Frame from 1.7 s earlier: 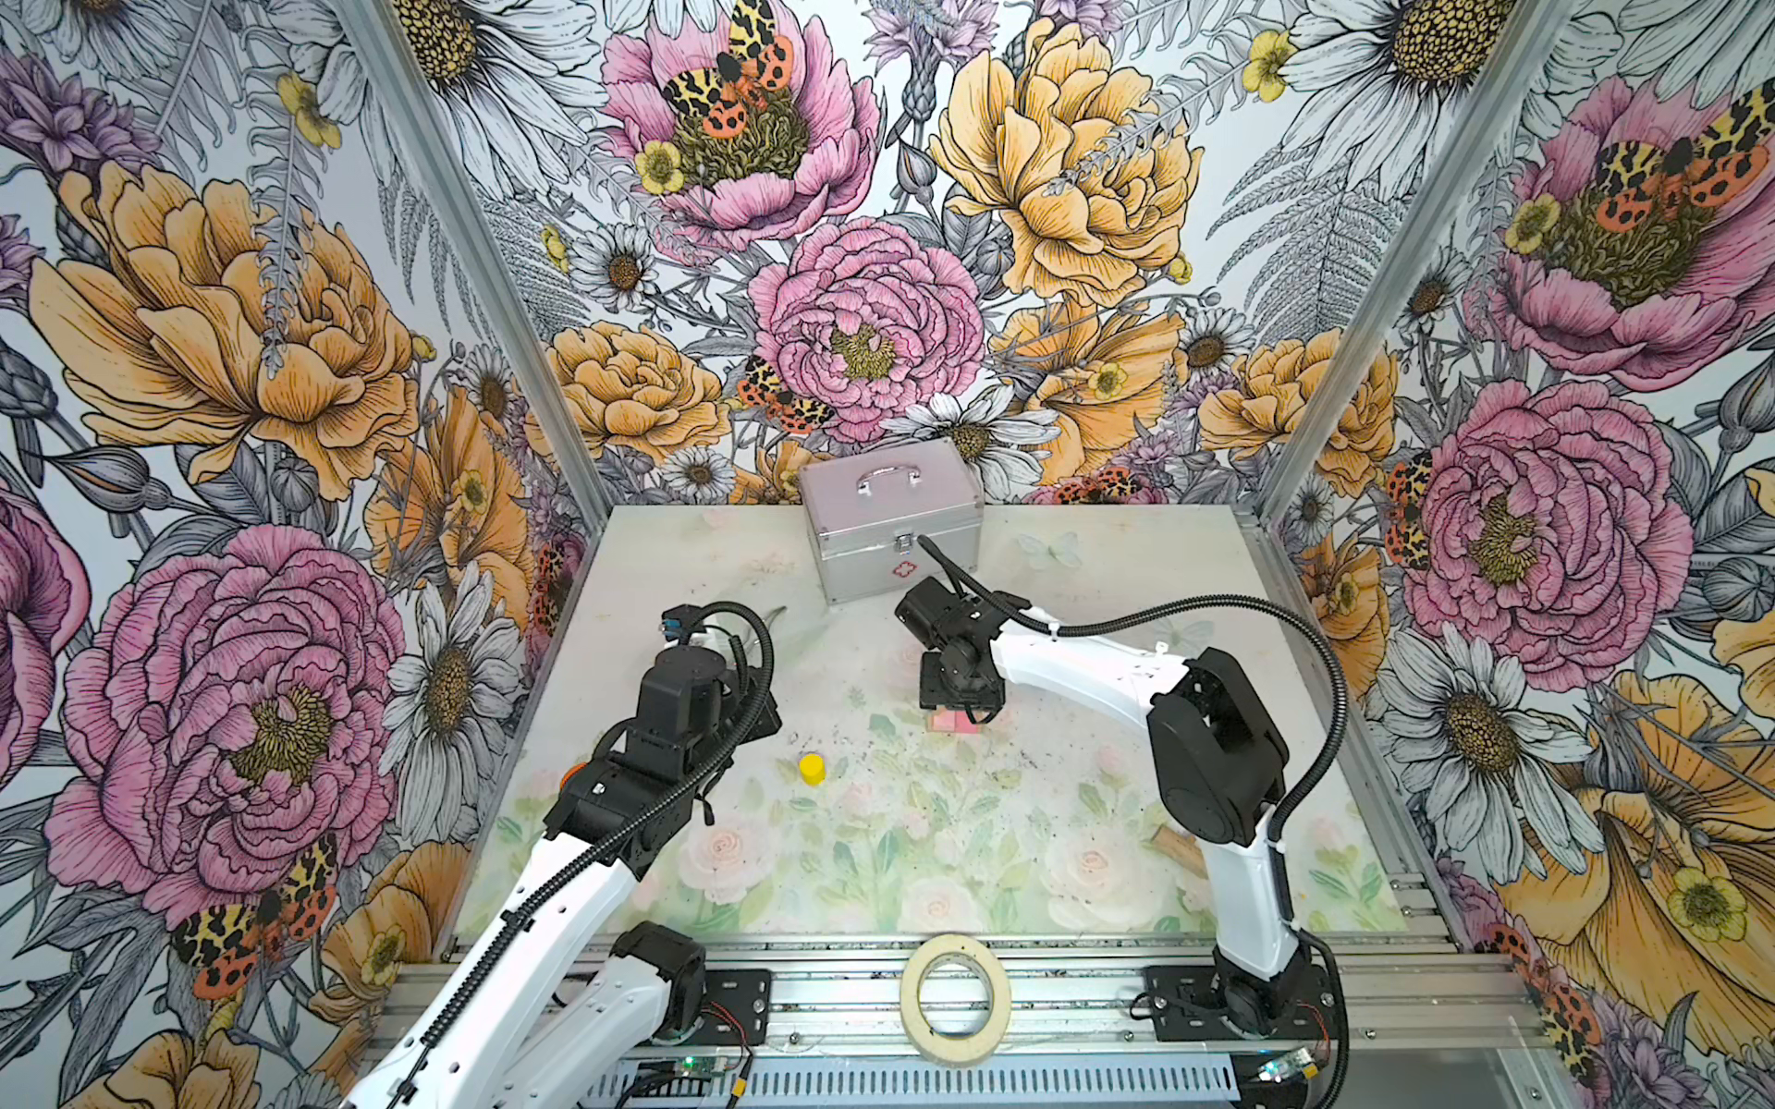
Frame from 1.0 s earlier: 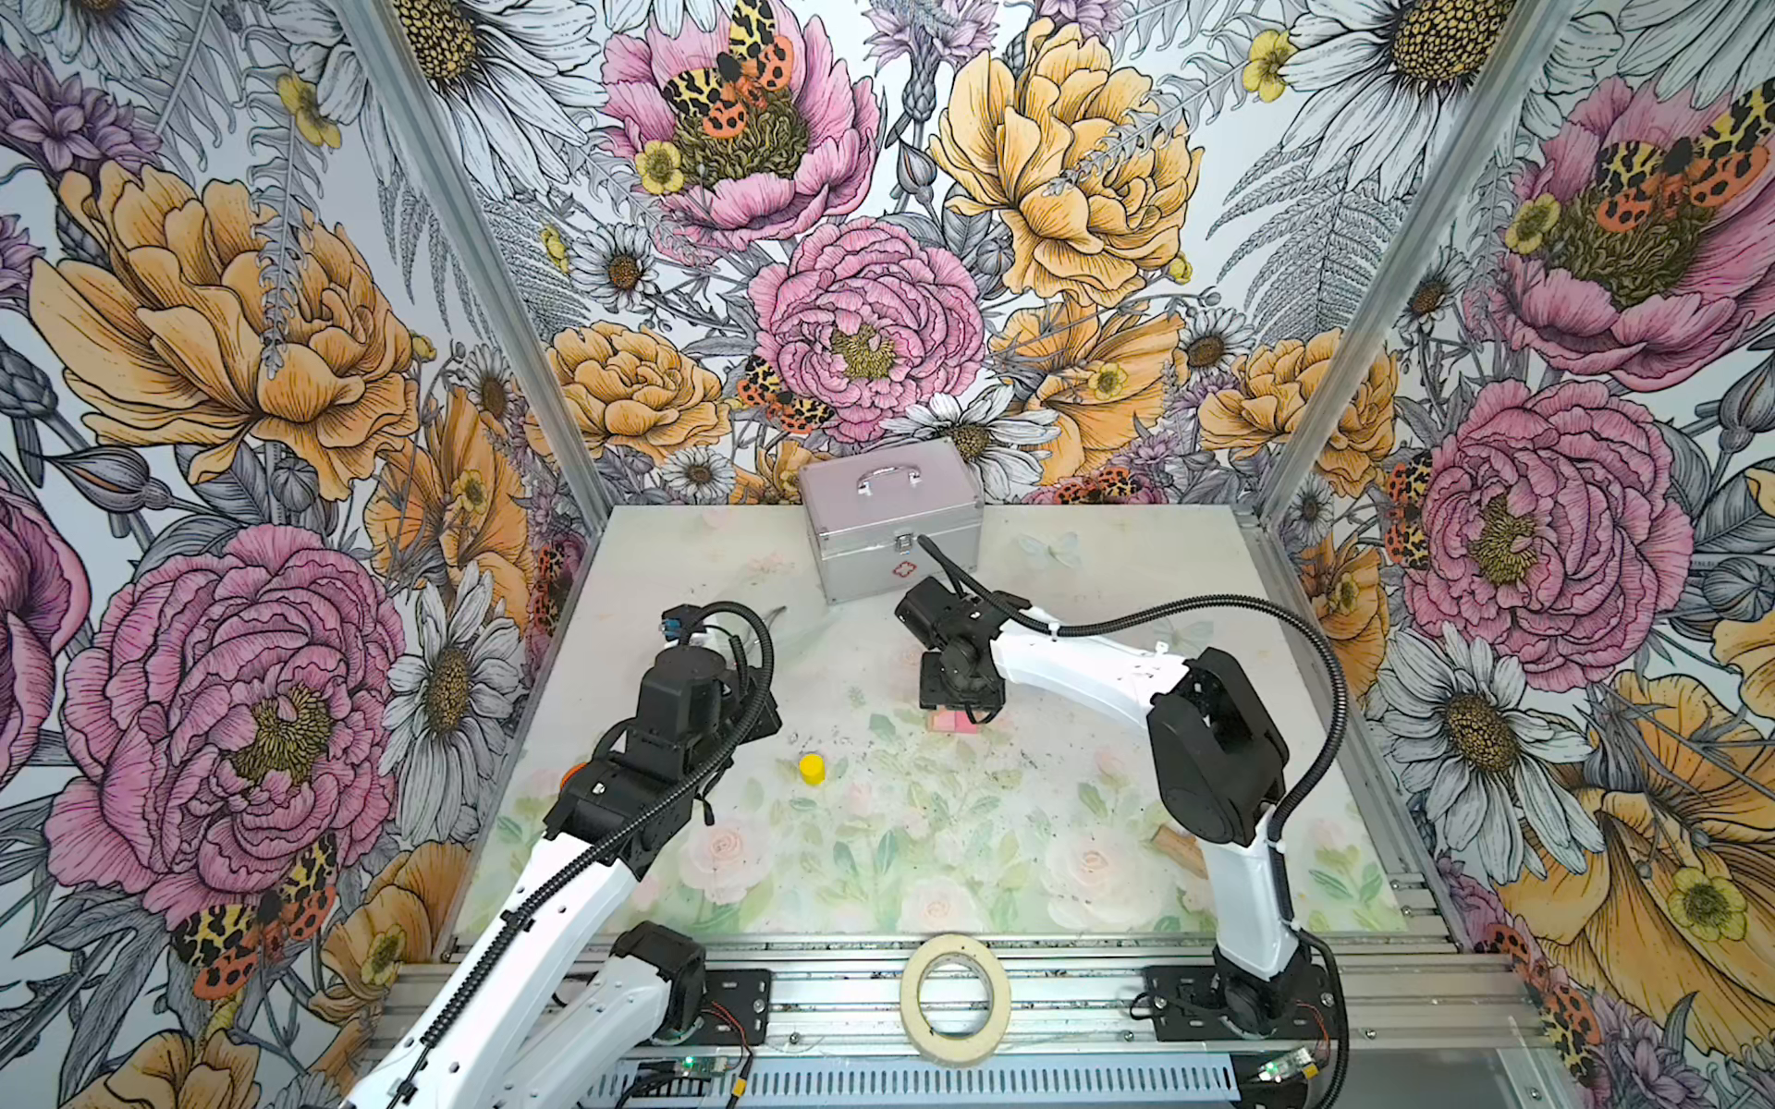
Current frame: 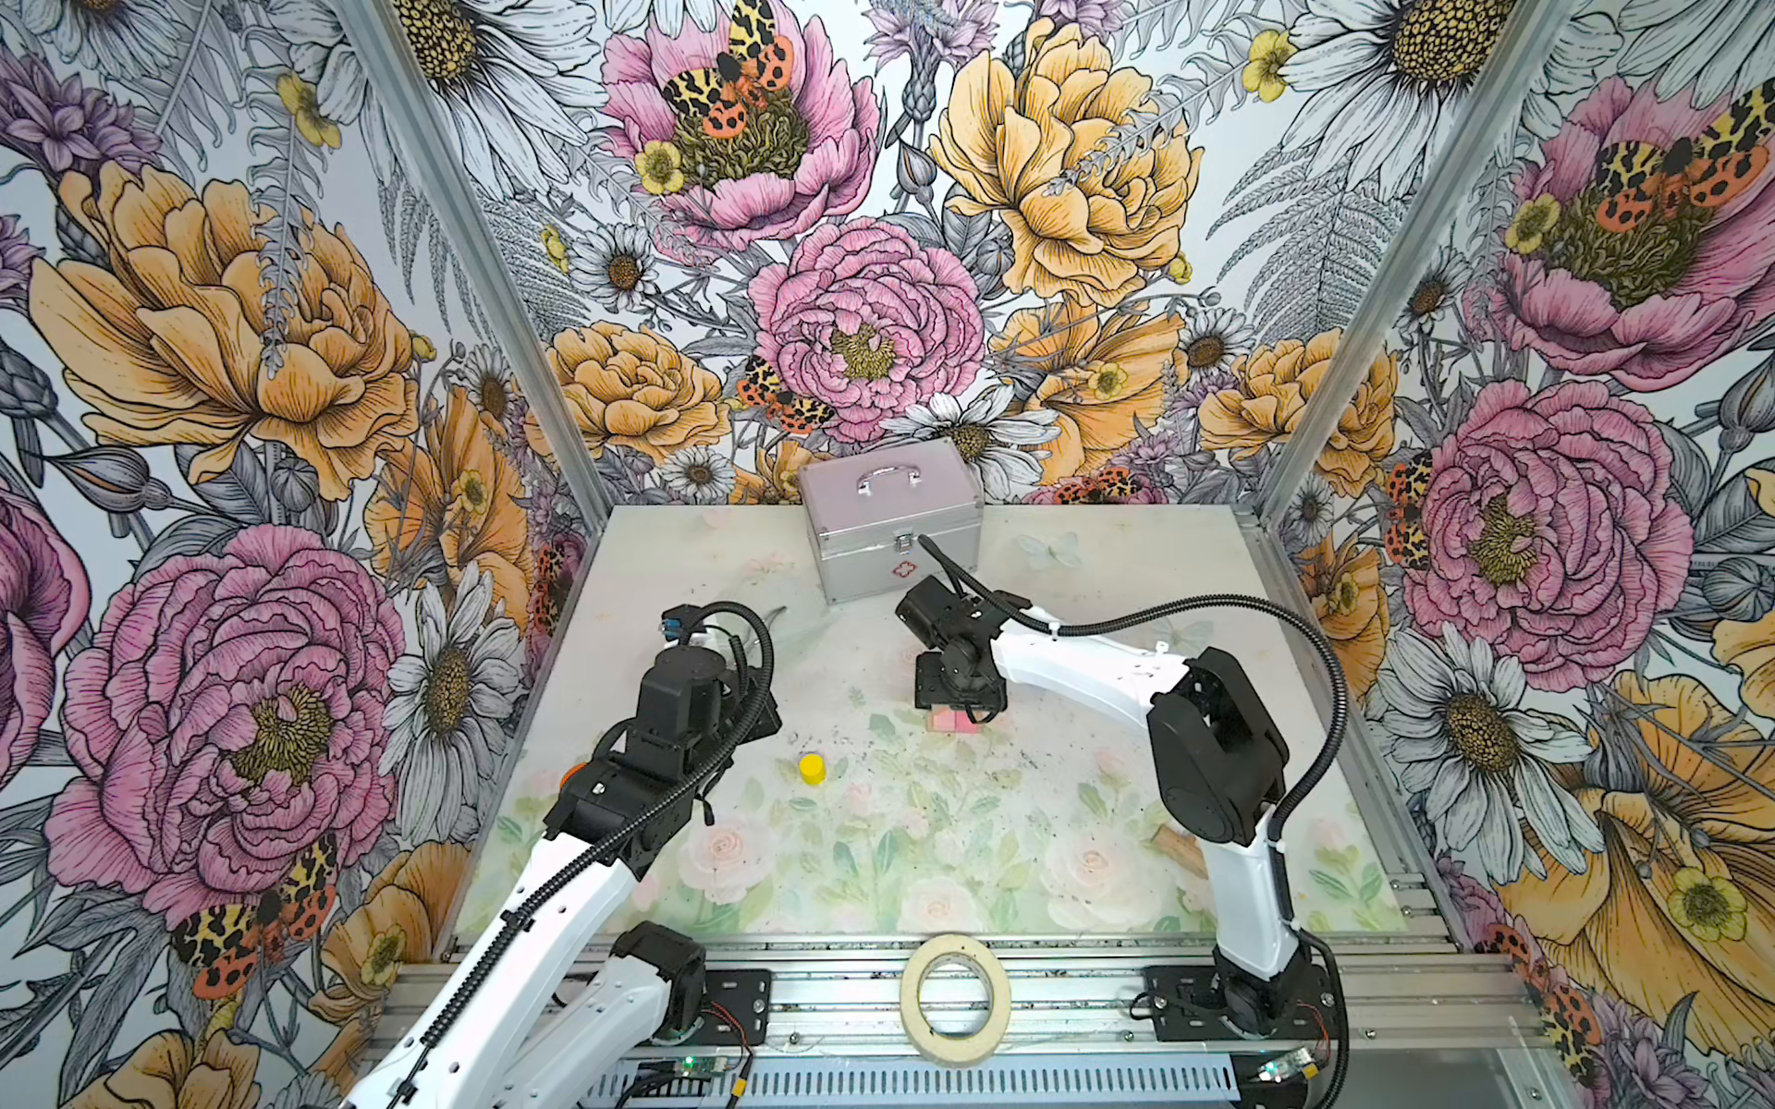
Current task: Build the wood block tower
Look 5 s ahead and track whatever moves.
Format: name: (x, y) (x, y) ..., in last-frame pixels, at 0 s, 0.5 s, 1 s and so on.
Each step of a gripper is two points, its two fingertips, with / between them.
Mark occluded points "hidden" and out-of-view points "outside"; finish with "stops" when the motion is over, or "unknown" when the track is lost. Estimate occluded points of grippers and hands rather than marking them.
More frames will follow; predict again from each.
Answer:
yellow block: (810, 765) (810, 765) (810, 765) (810, 765) (810, 765) (810, 765) hidden hidden hidden (857, 707) (854, 704)
left gripper: (721, 737)/(768, 732) (721, 737)/(768, 732) (727, 735)/(777, 729) (741, 735)/(790, 729) (777, 751)/(826, 743) (788, 768)/(838, 765) (790, 772)/(838, 769) (796, 771)/(829, 768) (826, 721)/(860, 718) (840, 710)/(874, 707) (835, 707)/(882, 704)
right gripper: (921, 701)/(987, 704) (918, 701)/(990, 704) (929, 668)/(996, 676) (1007, 671)/(1062, 682) (1043, 682)/(1084, 693) stops

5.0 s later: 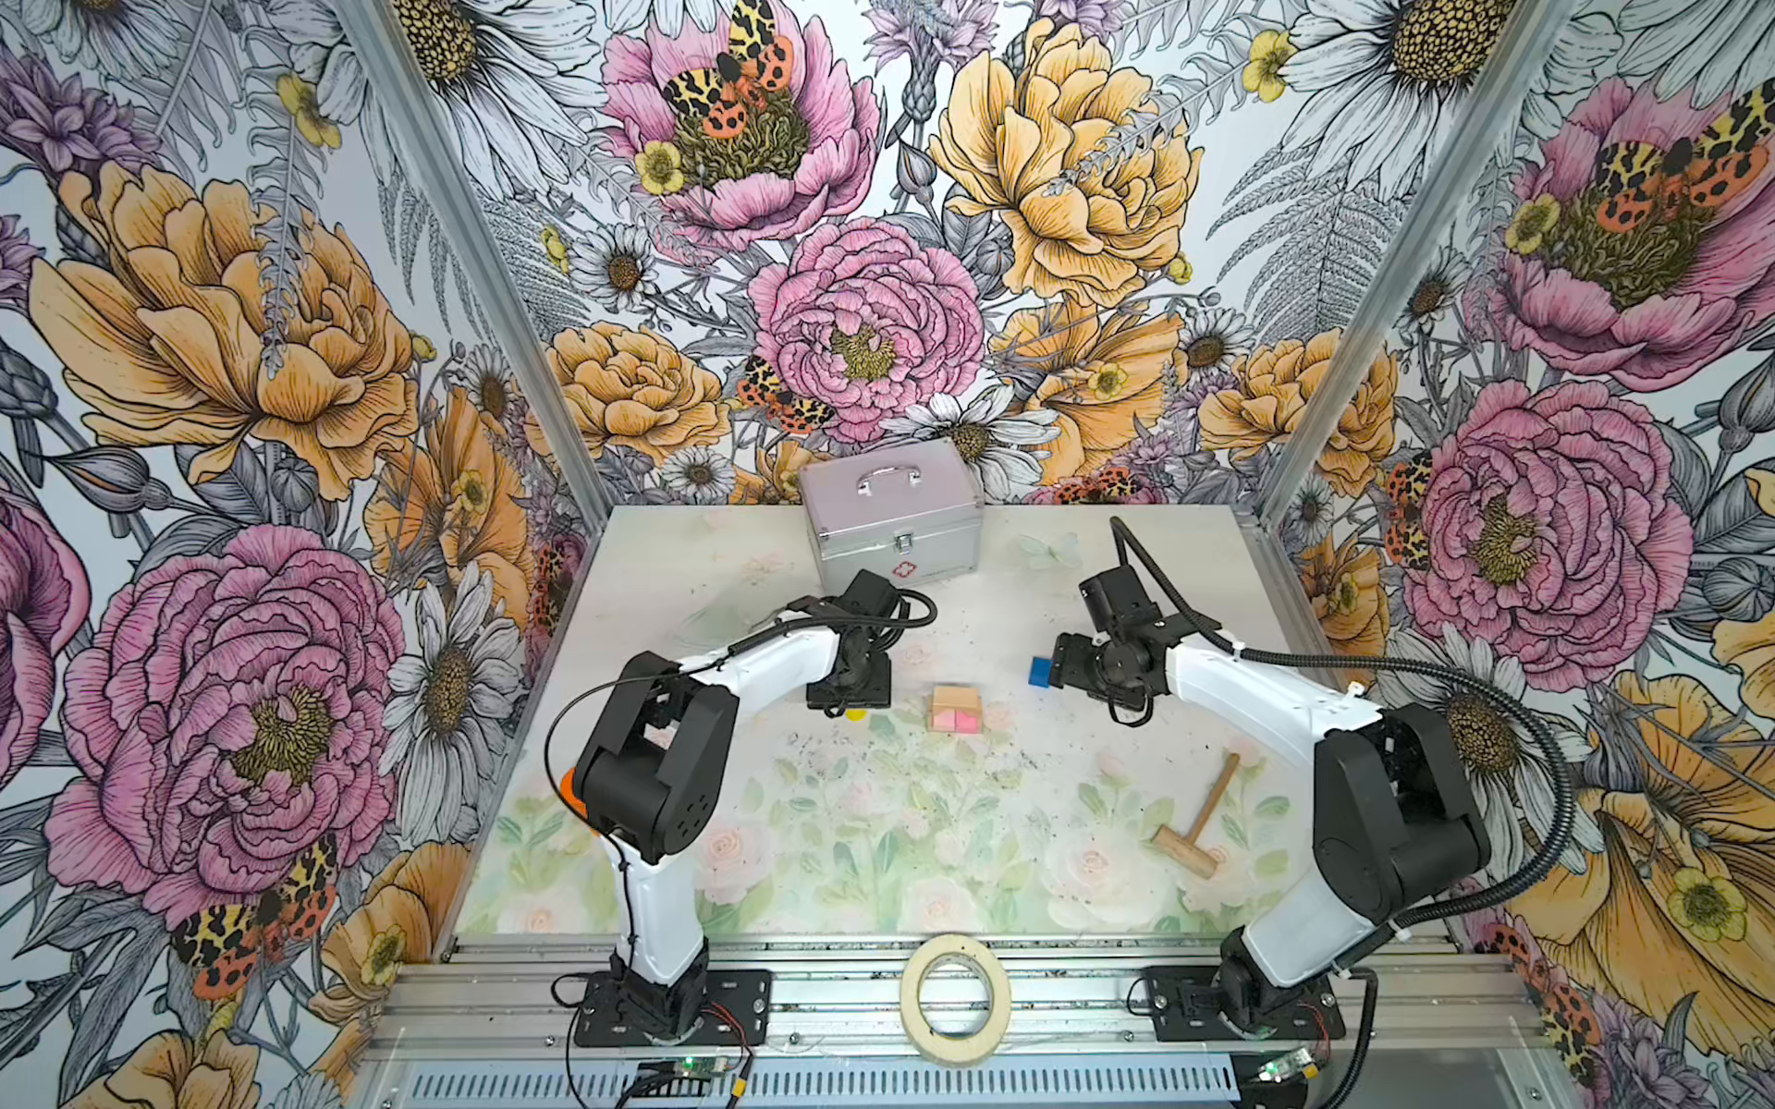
left gripper: (835, 707)/(882, 704) (793, 668)/(840, 663) (760, 688)/(807, 682) (749, 701)/(796, 696) (749, 701)/(796, 696) (750, 703)/(798, 698) (752, 704)/(799, 699) (754, 704)/(801, 699) (760, 704)/(807, 699) (840, 710)/(887, 707) (876, 707)/(915, 701)
right gripper: (1054, 682)/(1096, 693) (1040, 665)/(1084, 676) (1029, 657)/(1073, 665) (1021, 668)/(1065, 676) (1018, 668)/(1060, 679) (1005, 678)/(1043, 687) (993, 686)/(1028, 695) (986, 691)/(1018, 699) stops

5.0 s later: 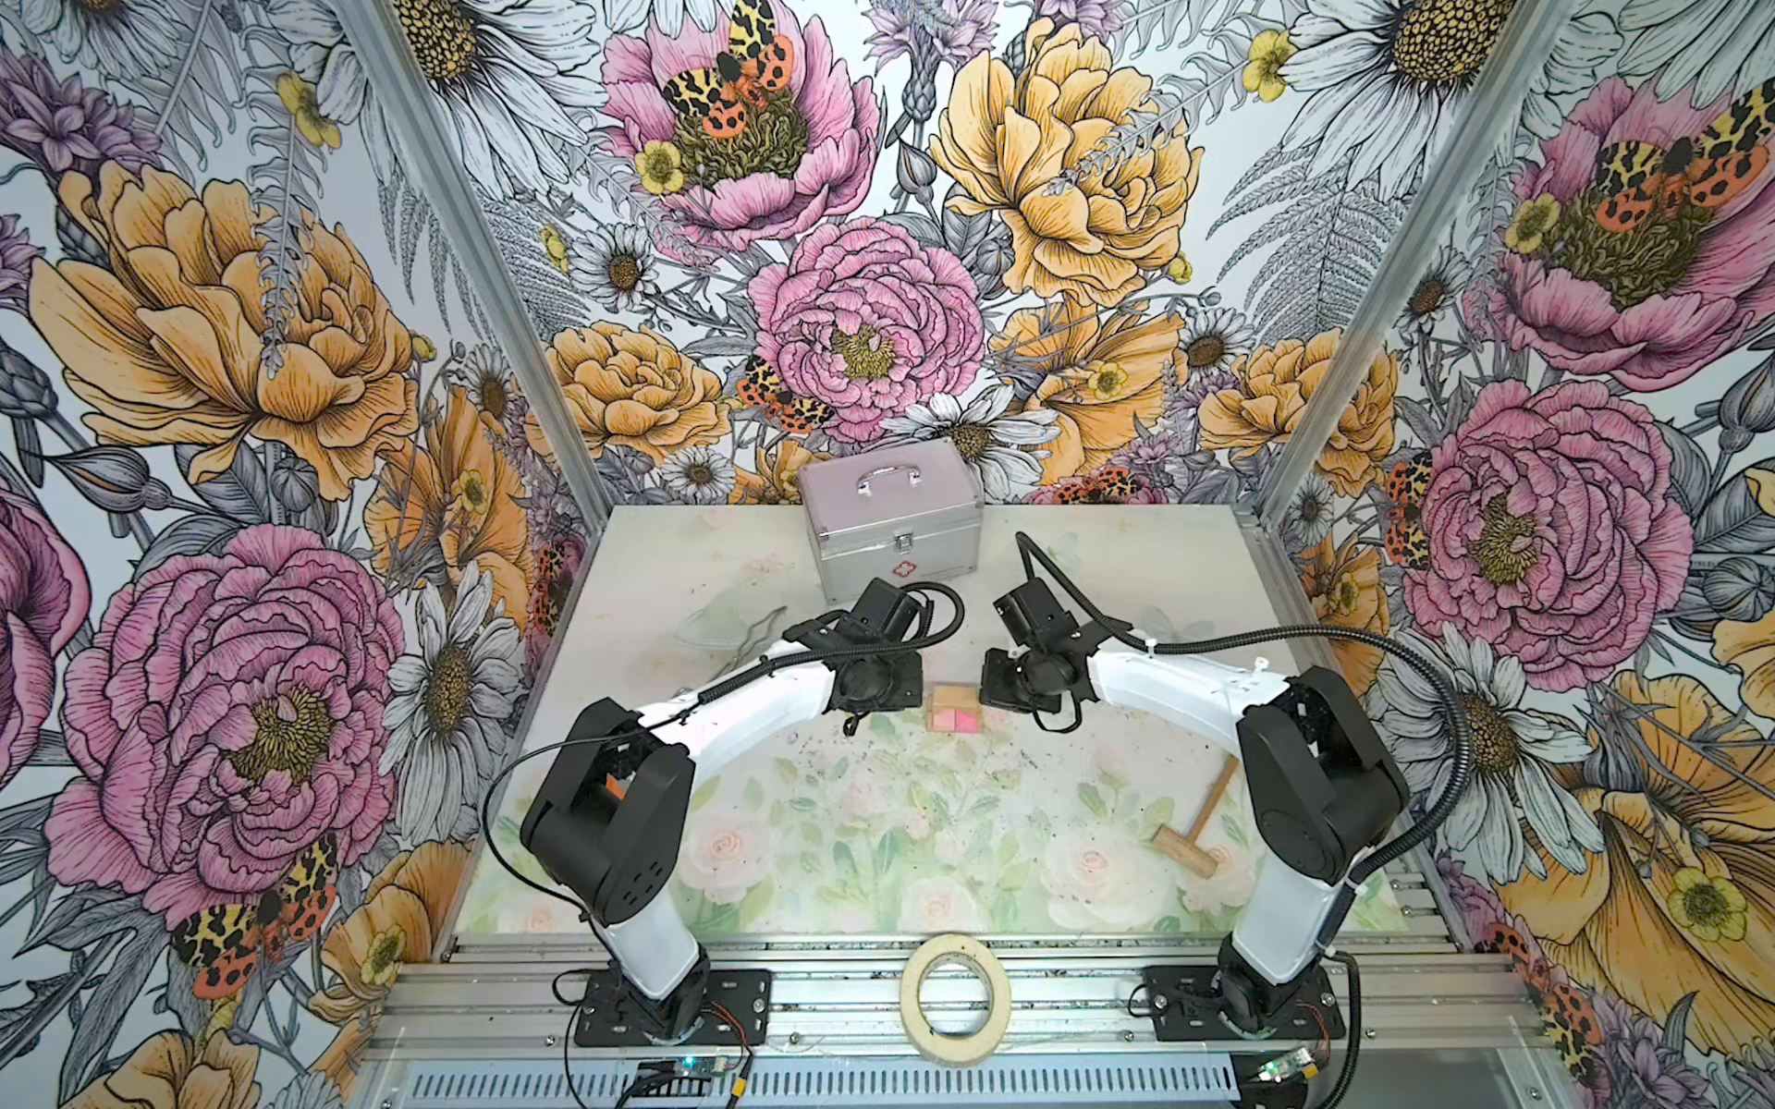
left gripper: (876, 707)/(915, 701) (892, 709)/(925, 703) (905, 710)/(934, 704) stops

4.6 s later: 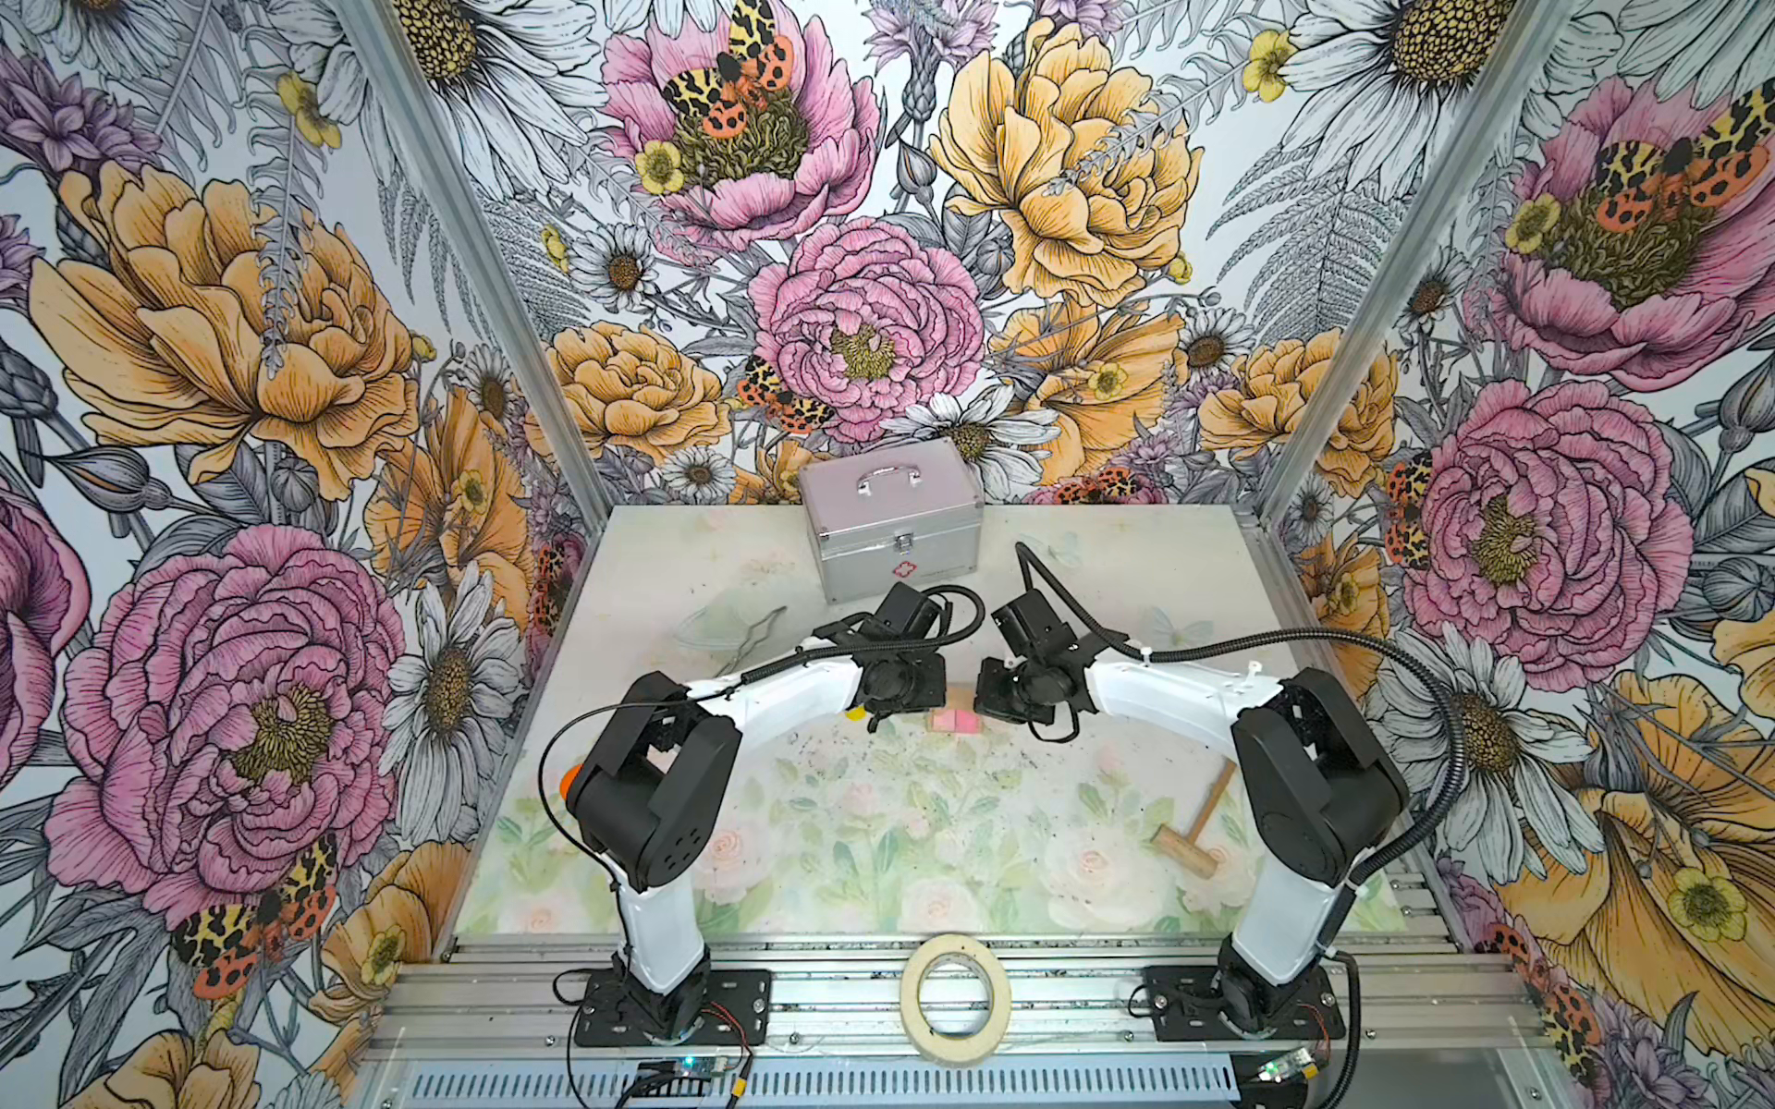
blue cube: hidden hidden hidden hidden hidden (1040, 671) (1040, 671) (1042, 673) (1038, 670) (985, 662) (959, 684)
left gripper: (913, 707)/(940, 701) (913, 707)/(940, 701) (913, 707)/(940, 701) (877, 698)/(911, 691) (842, 689)/(881, 681) (807, 679)/(851, 671) (804, 682)/(849, 674) (804, 682)/(849, 674) (803, 684)/(847, 675) (795, 693)/(840, 685) (789, 700)/(833, 694)
right gripper: (976, 707)/(1007, 718) (976, 707)/(1007, 718) (979, 707)/(1009, 718) (991, 691)/(1028, 701) (1003, 676)/(1046, 685) (1015, 660)/(1065, 668) (1021, 668)/(1068, 674) (1025, 670)/(1062, 676) (1021, 668)/(1054, 673) (968, 661)/(1001, 663) (942, 680)/(976, 682)

